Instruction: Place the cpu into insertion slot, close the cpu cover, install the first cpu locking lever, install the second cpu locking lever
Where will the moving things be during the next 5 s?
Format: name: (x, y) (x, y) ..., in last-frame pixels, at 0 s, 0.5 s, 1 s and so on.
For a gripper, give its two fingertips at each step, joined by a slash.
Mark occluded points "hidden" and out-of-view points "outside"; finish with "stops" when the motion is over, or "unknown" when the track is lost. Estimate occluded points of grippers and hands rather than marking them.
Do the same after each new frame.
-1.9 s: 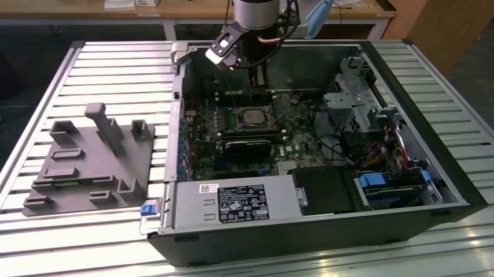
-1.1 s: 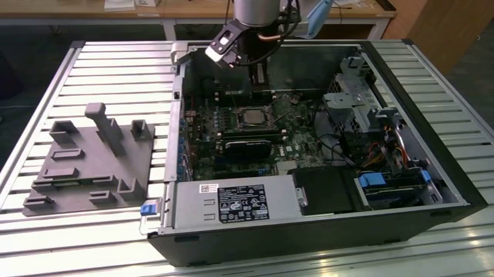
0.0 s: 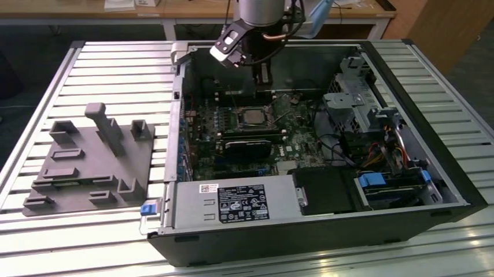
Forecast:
gripper: (260, 102)/(260, 101) (264, 101)/(264, 101) (268, 101)/(268, 101) (272, 101)/(272, 101) (276, 101)/(276, 101) (280, 101)/(280, 101) (285, 100)/(285, 100) (291, 100)/(291, 100) (296, 100)/(296, 100) (300, 101)/(300, 101) (299, 103)/(299, 103)

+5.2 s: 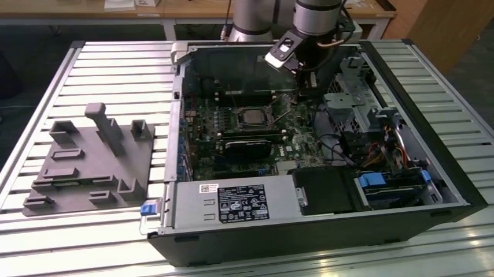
metal cpu locking lever: (282, 116) (282, 116) (282, 116) (282, 116) (281, 116) (280, 115) (278, 114) (277, 113) (275, 113) stops
gripper: (299, 104)/(299, 104) (298, 106)/(298, 106) (297, 107)/(296, 107) (296, 108)/(296, 107) (294, 108)/(294, 108) (288, 108)/(288, 108) (285, 108)/(285, 108) (285, 109)/(285, 108) (281, 109)/(281, 109) (276, 109)/(276, 109) (273, 109)/(273, 109)

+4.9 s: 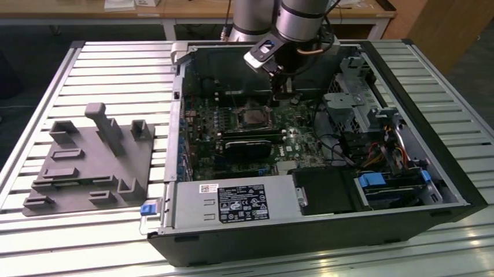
metal cpu locking lever: (272, 112) (271, 112) (269, 113) (267, 113) (265, 114) (264, 115) stops
gripper: (273, 109)/(273, 109) (272, 109)/(272, 109) (272, 110)/(272, 109) (268, 110)/(268, 110) (263, 111)/(263, 111) (260, 113)/(260, 113) stops

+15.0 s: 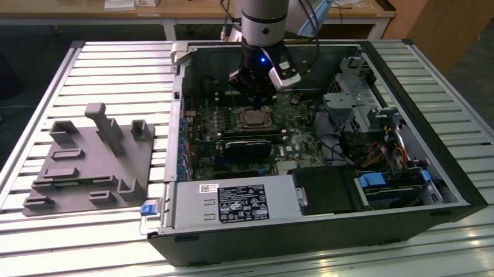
gripper: (257, 111)/(257, 111) (257, 111)/(257, 111) (256, 111)/(255, 111) (252, 111)/(251, 111) (246, 111)/(246, 111) (237, 112)/(237, 112) (232, 112)/(232, 112) (231, 110)/(230, 110) (230, 108)/(230, 108) (230, 106)/(230, 106) (229, 103)/(229, 103)

